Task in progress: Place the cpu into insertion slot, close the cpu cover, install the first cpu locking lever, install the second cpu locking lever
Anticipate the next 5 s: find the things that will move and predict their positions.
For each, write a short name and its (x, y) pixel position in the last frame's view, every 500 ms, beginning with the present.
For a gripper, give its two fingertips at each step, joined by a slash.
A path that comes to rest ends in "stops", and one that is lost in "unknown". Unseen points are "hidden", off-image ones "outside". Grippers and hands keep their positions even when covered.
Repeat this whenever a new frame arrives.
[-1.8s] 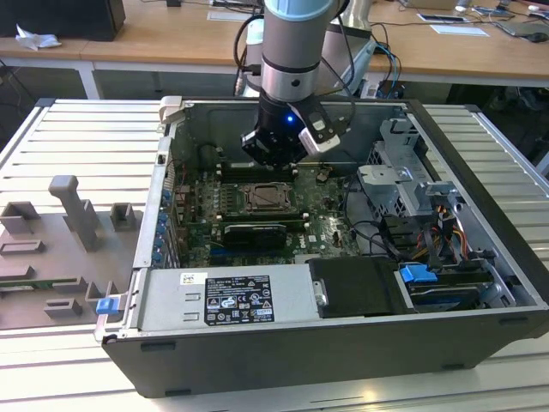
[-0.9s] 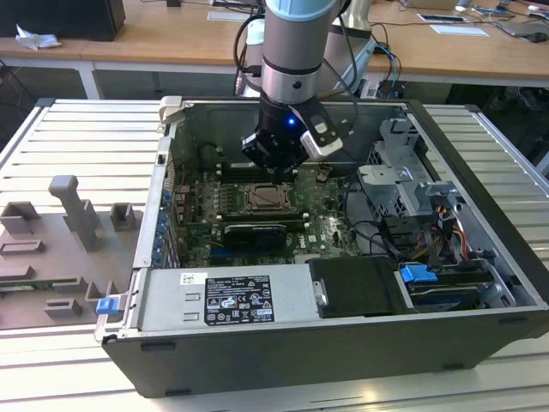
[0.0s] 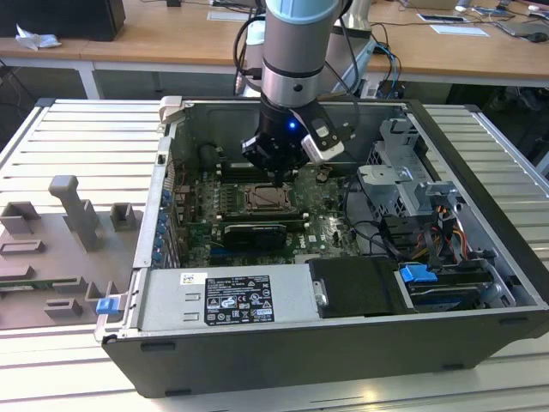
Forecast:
gripper: (278, 186)/(277, 186) (278, 190)/(278, 190) (278, 190)/(278, 190) (279, 192)/(278, 192) (279, 194)/(278, 194) (279, 197)/(278, 197) (276, 201)/(275, 201) (263, 203)/(262, 203) (262, 207)/(261, 207) (258, 208)/(258, 208) (254, 207)/(254, 207)

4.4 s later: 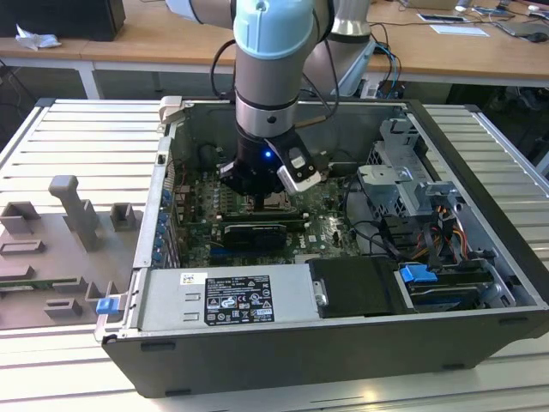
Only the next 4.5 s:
gripper: (259, 208)/(258, 208) (254, 207)/(254, 207) (253, 208)/(253, 208) (249, 211)/(249, 211) (247, 213)/(246, 213) (246, 213)/(246, 213) (244, 212)/(244, 212) (244, 210)/(244, 210) (244, 206)/(244, 206) (244, 206)/(244, 206)

